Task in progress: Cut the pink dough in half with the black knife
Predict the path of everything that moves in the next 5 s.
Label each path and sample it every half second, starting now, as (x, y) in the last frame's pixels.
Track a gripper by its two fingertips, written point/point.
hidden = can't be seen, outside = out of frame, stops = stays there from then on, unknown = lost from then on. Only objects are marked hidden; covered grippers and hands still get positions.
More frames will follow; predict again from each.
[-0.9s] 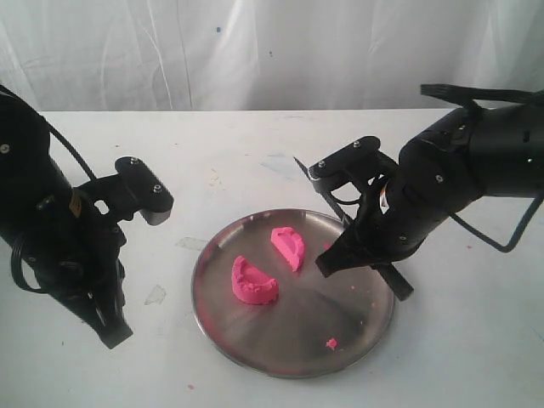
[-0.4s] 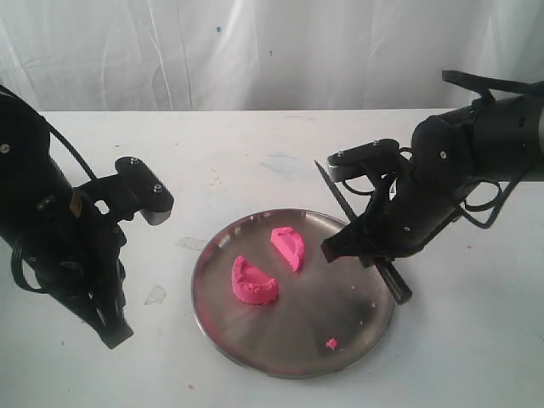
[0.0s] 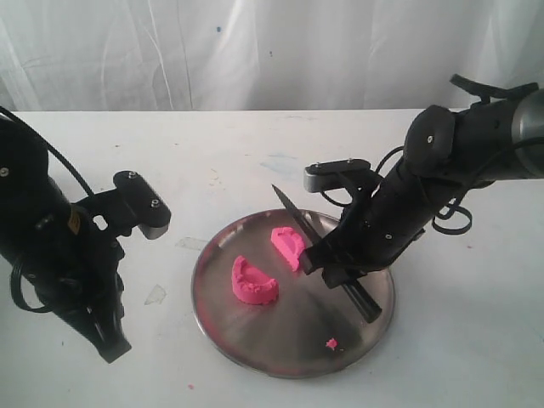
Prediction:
black knife: (328, 258) (330, 263) (326, 270) stops
robot's left gripper: (111, 313)/(113, 315) (112, 311)/(114, 314) (112, 310)/(115, 313) (112, 310)/(115, 313) (108, 305)/(110, 308) outside outside stops
robot's right gripper: (325, 283)/(335, 280) (327, 289)/(337, 286) (324, 287)/(344, 282) (325, 269)/(350, 260) (383, 226)/(390, 223) (516, 145)/(516, 145) outside outside outside outside outside

